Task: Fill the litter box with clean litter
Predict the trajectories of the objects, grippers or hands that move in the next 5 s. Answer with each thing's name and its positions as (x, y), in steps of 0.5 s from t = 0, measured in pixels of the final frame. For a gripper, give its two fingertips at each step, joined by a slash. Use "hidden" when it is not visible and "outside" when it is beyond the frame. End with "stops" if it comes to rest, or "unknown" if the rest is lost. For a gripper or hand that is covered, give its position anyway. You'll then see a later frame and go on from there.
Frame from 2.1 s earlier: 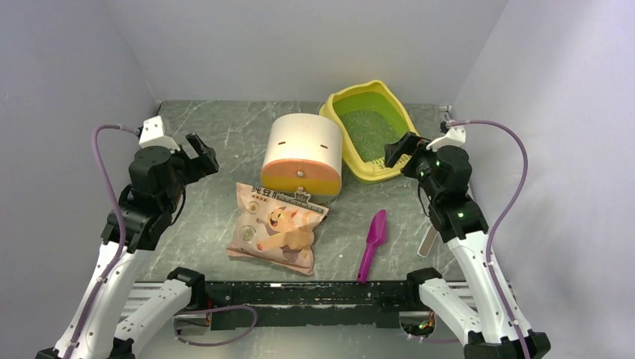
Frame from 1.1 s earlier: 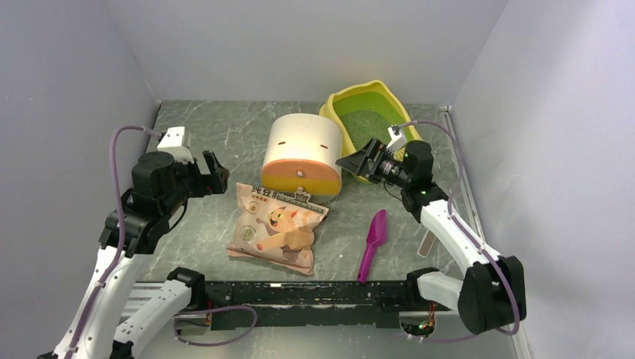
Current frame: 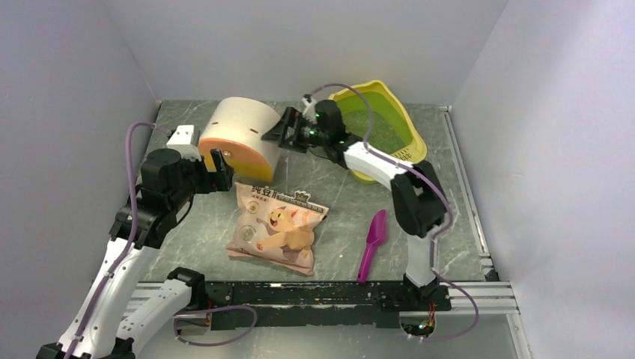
cream rounded drawer cabinet with orange and yellow front: (240, 140) (231, 139) (227, 138) (228, 129) (226, 117) stops
yellow litter box rim: (373, 131) (373, 131) (373, 131) (373, 131) (373, 131) (373, 131) (373, 131) (372, 132) (370, 137) (368, 147) (365, 157)
green litter box tray: (372, 132) (372, 132) (372, 132) (372, 132) (372, 132) (372, 132) (372, 132) (372, 133) (370, 137) (368, 146) (365, 156)
robot's left gripper: (202, 168)/(233, 169) (218, 161)/(246, 166) (232, 173)/(259, 172) (232, 165)/(260, 164) (230, 146)/(256, 144) (230, 145)/(256, 144) (219, 156)/(246, 158) (218, 161)/(246, 163) (218, 165)/(246, 167) stops
robot's right gripper: (262, 138)/(279, 145) (282, 134)/(304, 138) (339, 139)/(365, 144) (347, 141)/(374, 146) (348, 146)/(376, 150) (356, 155)/(382, 160) (340, 158)/(363, 157) (336, 164)/(359, 161) (332, 170)/(356, 167) (317, 186)/(342, 189) (328, 179)/(351, 183)

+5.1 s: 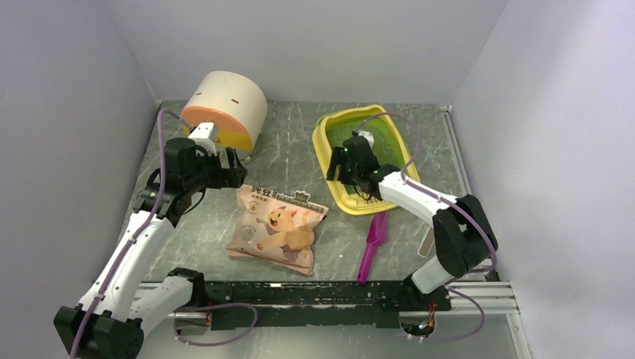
yellow litter box rim: (365, 159) (366, 155) (368, 149) (371, 145) (374, 143) (382, 140) (397, 139) (388, 142) (383, 141) stops
green litter box tray: (365, 158) (366, 155) (368, 150) (371, 148) (375, 148) (378, 148) stops
robot's right gripper: (329, 173)/(351, 176) (328, 159)/(337, 159) (334, 152)/(338, 151) (337, 148)/(341, 147) (341, 144)/(345, 143) (344, 145)/(348, 144) (365, 136)/(370, 136) (352, 142)/(356, 142) (347, 145)/(351, 145) (343, 151)/(346, 151) (341, 150)/(350, 150)

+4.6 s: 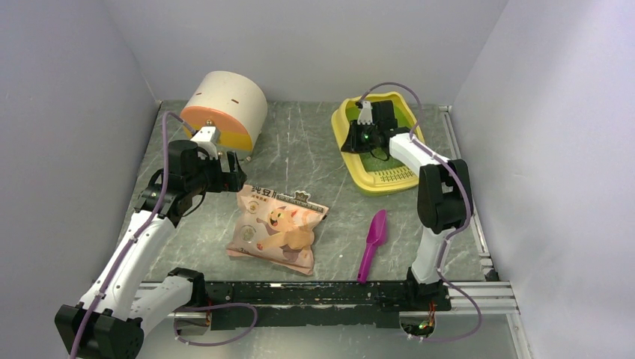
yellow litter box rim: (382, 142) (382, 141) (381, 143) (378, 146) (369, 149) (363, 151) stops
green litter box tray: (380, 149) (380, 149) (380, 148) (378, 147) (368, 148) (362, 150) stops
long metal bag clip: (301, 200) (301, 200) (301, 200) (301, 200) (301, 200) (301, 200) (301, 200) (301, 202) (301, 206) (298, 217) (296, 226)
robot's left gripper: (219, 174)/(246, 176) (219, 175)/(246, 177) (219, 176)/(246, 178) (219, 176)/(246, 178) (218, 177)/(245, 178) (217, 178)/(245, 180) (216, 178)/(243, 180) (224, 187)/(249, 186) (223, 189)/(248, 186) (231, 203)/(252, 192) (248, 209)/(249, 208)
robot's right gripper: (343, 150)/(345, 150) (340, 157)/(352, 156) (343, 171)/(351, 170) (338, 173)/(345, 172) (321, 180)/(328, 179) (308, 176)/(331, 172) (320, 164)/(345, 156) (292, 200)/(308, 188) (293, 208)/(296, 205) (289, 224)/(291, 220) (286, 236)/(288, 231)

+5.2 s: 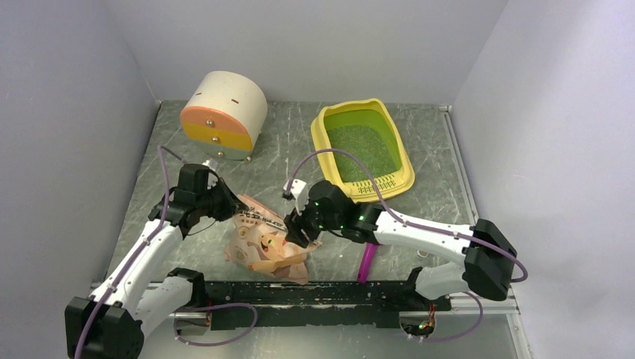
peach cat litter bag: (271, 242) (271, 242) (270, 239) (261, 228) (257, 223) (256, 223) (256, 223) (256, 223) (259, 223) (264, 224) (265, 224)
long metal bag clip: (295, 231) (296, 230) (294, 229) (289, 215) (314, 206) (328, 246) stops
robot's left gripper: (248, 207)/(248, 207) (247, 207)/(248, 207) (247, 206)/(247, 206) (237, 190)/(237, 190) (232, 191)/(232, 191) (231, 192)/(231, 192) (230, 193)/(231, 193) (231, 194)/(231, 193) (229, 195)/(232, 194) (221, 186)/(245, 179) (244, 189)/(256, 184)
robot's right gripper: (286, 238)/(294, 223) (287, 224)/(291, 218) (289, 227)/(293, 222) (280, 209)/(282, 206) (320, 200)/(323, 198) (326, 240)/(329, 239) (323, 243)/(335, 240) (298, 229)/(319, 218) (287, 225)/(287, 225) stops

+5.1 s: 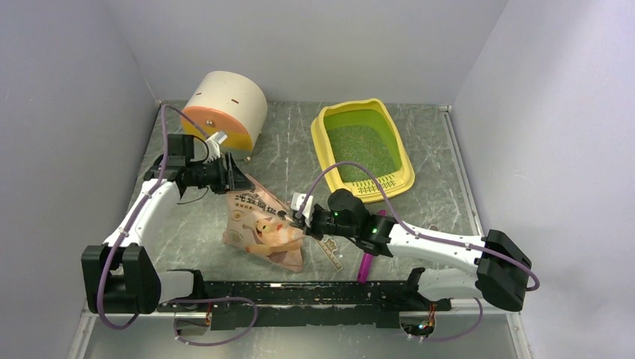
peach cat litter bag: (265, 224) (269, 220) (269, 217) (267, 215) (266, 213) (266, 213) (266, 213) (265, 213) (267, 205) stops
robot's left gripper: (248, 188)/(255, 186) (251, 188)/(251, 188) (248, 180)/(248, 180) (246, 181)/(246, 182) (246, 184)/(247, 184) (247, 185)/(247, 185) (244, 184)/(245, 184) (243, 181)/(243, 181) (226, 165)/(240, 170) (201, 158)/(223, 151) (213, 178)/(228, 162)
robot's right gripper: (291, 222)/(291, 222) (285, 220)/(292, 207) (286, 169)/(307, 151) (302, 159)/(319, 148) (299, 171)/(312, 161) (268, 201)/(277, 188) (271, 195)/(272, 195) (272, 188)/(272, 188) (261, 178)/(261, 177) (250, 175)/(250, 175) (255, 180)/(255, 180)

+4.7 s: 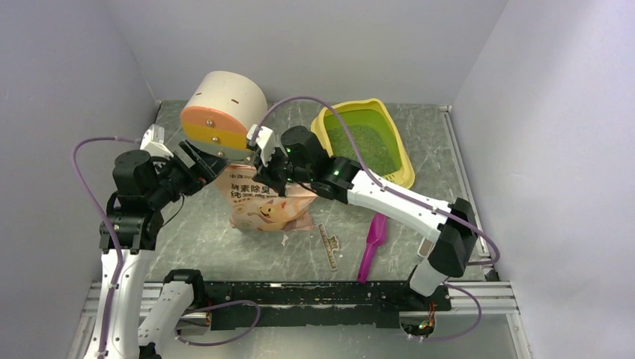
robot's left gripper: (211, 172)/(228, 159) (217, 183)/(230, 165) (226, 188)/(237, 170) (229, 181)/(239, 162) (231, 183)/(240, 163) (242, 184)/(248, 177) (242, 183)/(242, 182) stops
robot's right gripper: (253, 178)/(253, 178) (255, 181)/(255, 181) (256, 182)/(256, 182) (255, 184)/(255, 184) (251, 189)/(251, 188) (251, 194)/(251, 193) (272, 174)/(282, 159) (294, 197)/(303, 182) (282, 199)/(287, 185) (280, 193)/(284, 182) (280, 190)/(283, 181)

